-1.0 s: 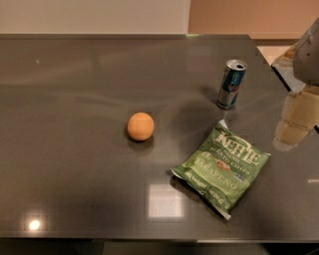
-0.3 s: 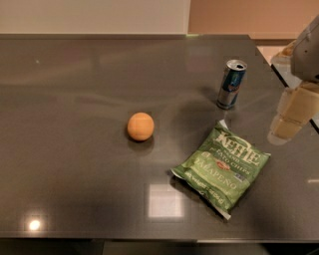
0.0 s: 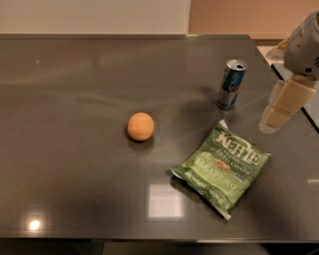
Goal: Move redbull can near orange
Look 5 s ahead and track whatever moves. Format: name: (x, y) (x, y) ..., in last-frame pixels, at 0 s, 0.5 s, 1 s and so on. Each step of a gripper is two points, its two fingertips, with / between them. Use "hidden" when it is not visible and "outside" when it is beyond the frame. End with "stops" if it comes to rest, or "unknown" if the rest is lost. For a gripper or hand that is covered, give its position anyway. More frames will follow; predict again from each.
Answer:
blue and silver Red Bull can: (231, 85) (231, 85) (231, 85) (231, 85) (231, 85) (231, 84) (231, 83) (227, 80) (223, 77) (212, 80) (197, 90)
robot gripper: (265, 130)/(267, 56) (254, 114)/(263, 48) (245, 103)/(259, 45) (238, 95)/(255, 45) (232, 93)/(249, 49) (227, 90)/(241, 56) (226, 82)/(234, 66) (223, 78)/(230, 62) (219, 75)/(227, 57) (208, 80)/(215, 60) (194, 90)/(199, 68)

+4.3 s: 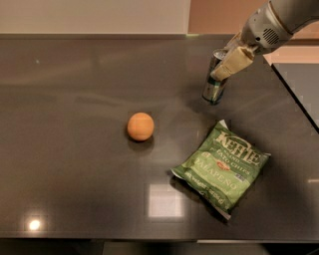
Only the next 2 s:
blue and silver Red Bull can: (217, 77) (202, 87) (187, 97) (175, 106) (170, 113)
robot gripper: (213, 76)/(221, 57) (199, 86)/(205, 66) (184, 97)/(189, 74) (173, 106)/(176, 82) (169, 114)/(170, 88)

